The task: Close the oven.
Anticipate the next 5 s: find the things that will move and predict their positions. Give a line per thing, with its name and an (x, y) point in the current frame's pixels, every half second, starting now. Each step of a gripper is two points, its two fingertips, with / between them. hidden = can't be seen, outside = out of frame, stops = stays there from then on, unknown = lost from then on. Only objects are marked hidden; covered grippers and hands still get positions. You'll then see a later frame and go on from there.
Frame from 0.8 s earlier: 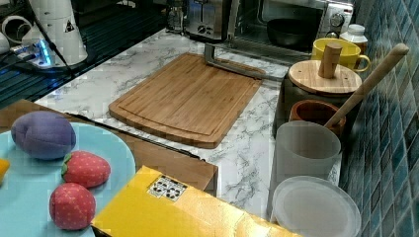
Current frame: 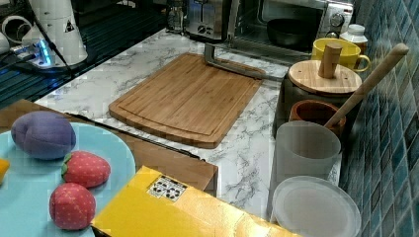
robot gripper: outside outside outside (229, 59)/(233, 57) (232, 65)/(236, 63) (235, 72)/(239, 70) (236, 74)/(240, 71) (235, 68)/(239, 66) (240, 67)/(244, 65) stops

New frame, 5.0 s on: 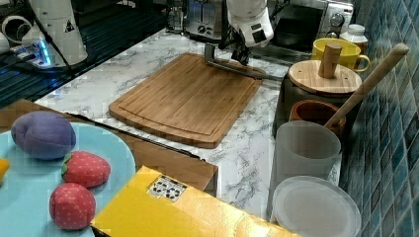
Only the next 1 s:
toaster oven door: (257, 60) (263, 46) (270, 33)
robot gripper: (243, 65)/(247, 64) (256, 41)/(260, 40) (269, 17)/(272, 16)

